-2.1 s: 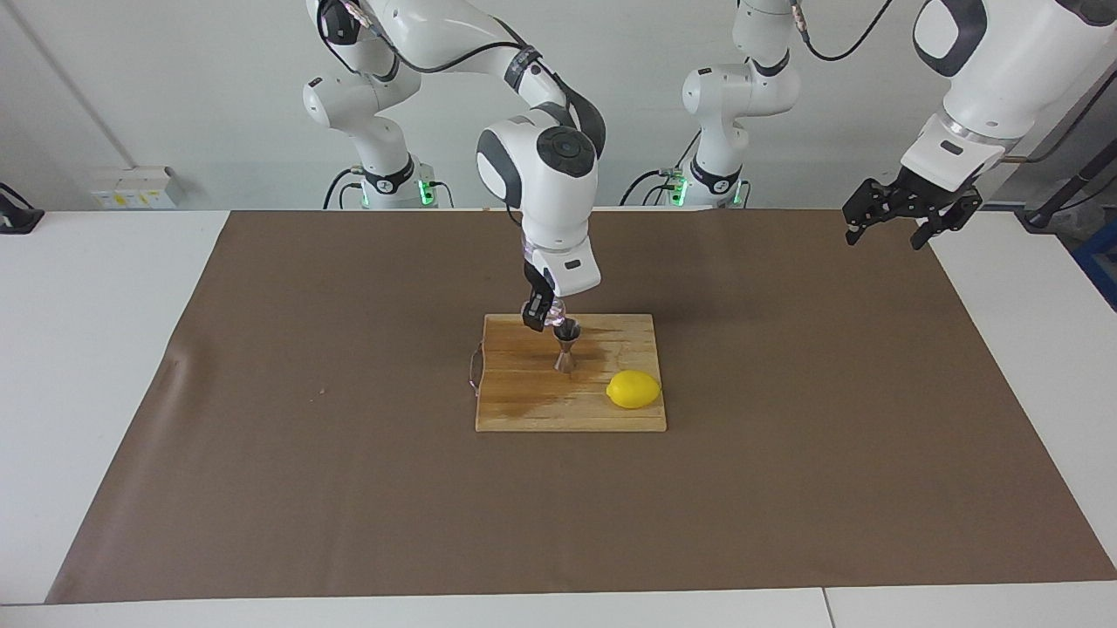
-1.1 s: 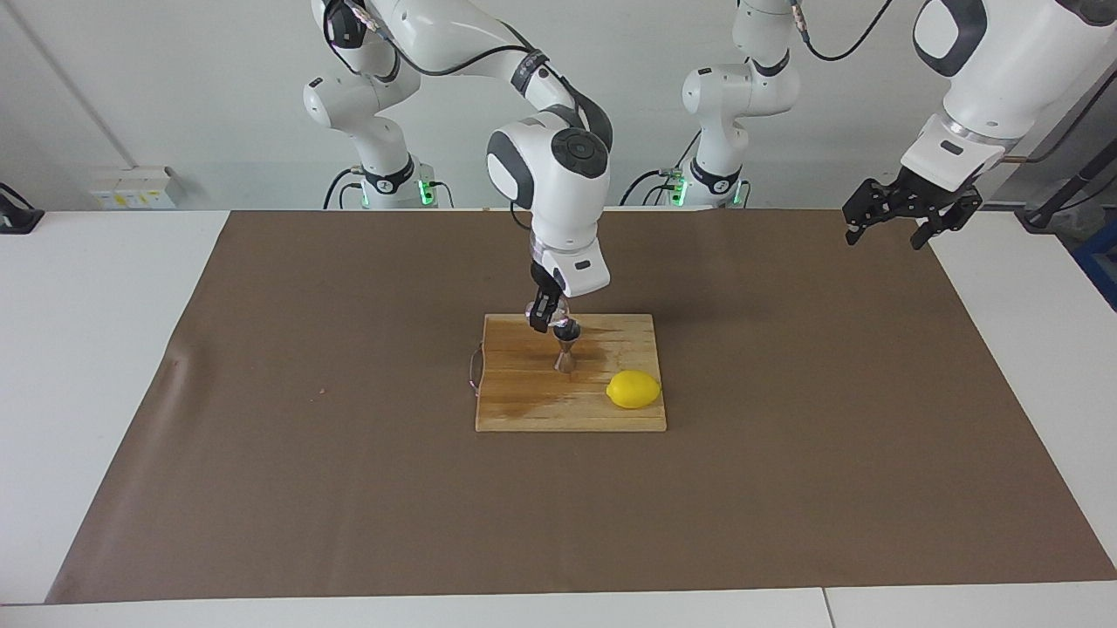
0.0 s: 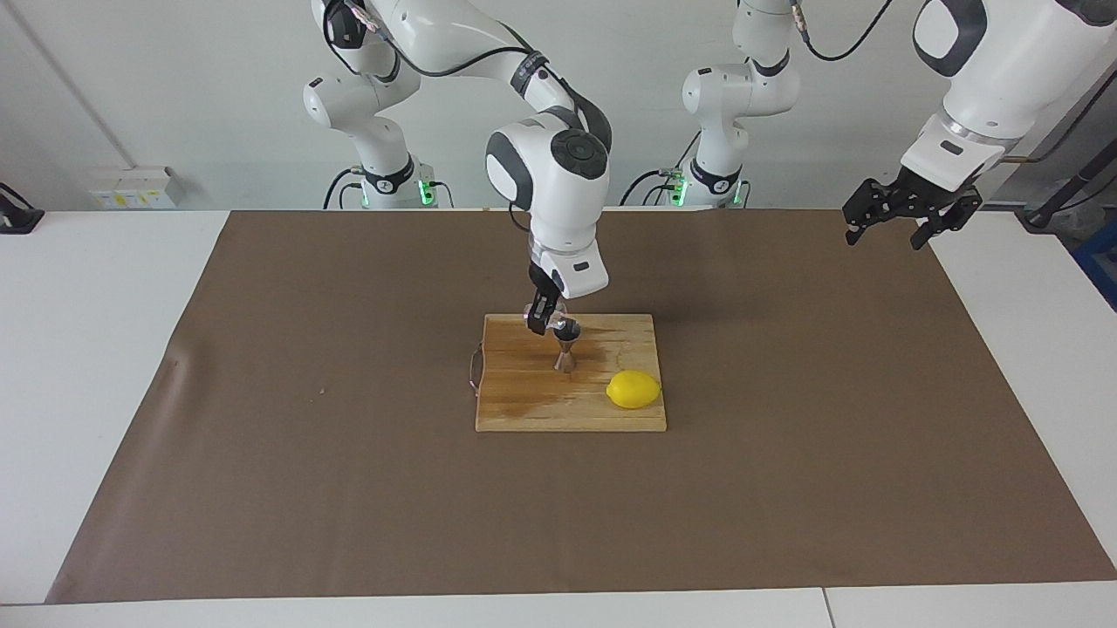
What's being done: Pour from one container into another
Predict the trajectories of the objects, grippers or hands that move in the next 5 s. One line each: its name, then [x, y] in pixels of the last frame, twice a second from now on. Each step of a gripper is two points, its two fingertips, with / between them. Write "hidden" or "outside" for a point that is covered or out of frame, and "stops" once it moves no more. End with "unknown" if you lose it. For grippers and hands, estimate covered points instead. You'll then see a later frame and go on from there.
small clear glass: [552, 316] [552, 316] [532, 321] [498, 332] [385, 354] [317, 351] [281, 339] [296, 365] [306, 370] [313, 372] [314, 375]
robot's right gripper: [540, 332]/[549, 312] [541, 332]/[549, 312] [539, 336]/[549, 316] [494, 351]/[509, 328] [367, 381]/[383, 354] [297, 371]/[311, 345] [291, 363]/[302, 339] [304, 386]/[315, 364] [316, 392]/[326, 369] stops

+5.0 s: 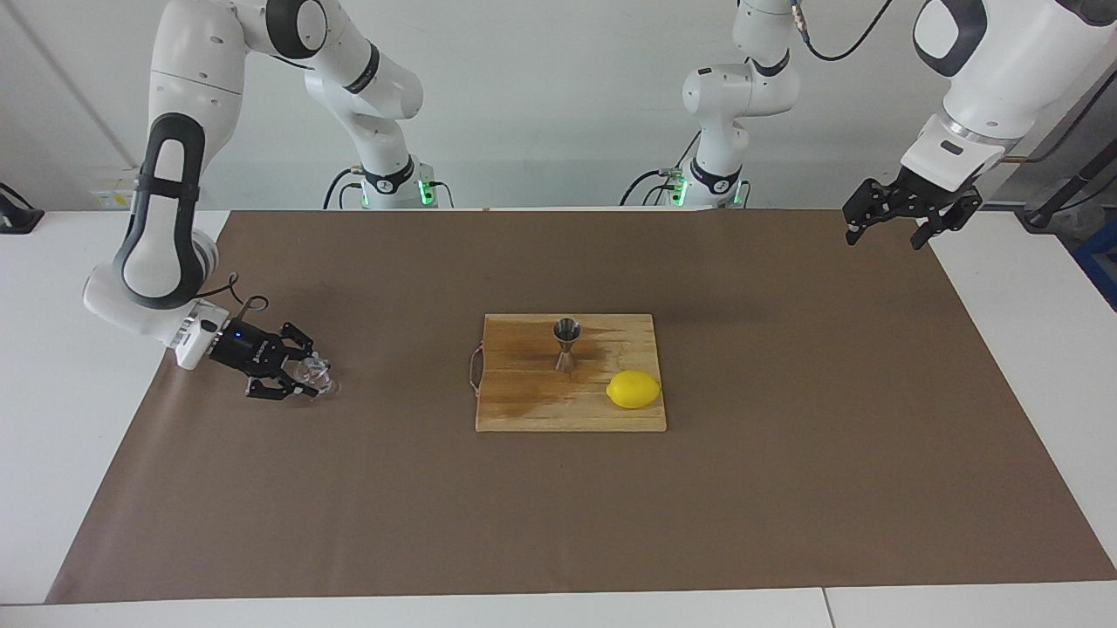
robot's right gripper: [316, 396]/[326, 374] [314, 398]/[325, 377] [308, 404]/[326, 370] [296, 396]/[322, 352] [285, 357]/[321, 311] [266, 339]/[322, 309] [246, 314]/[312, 305] [196, 226]/[263, 229] [190, 203]/[254, 207] [196, 209]/[263, 213] [215, 220]/[282, 221]

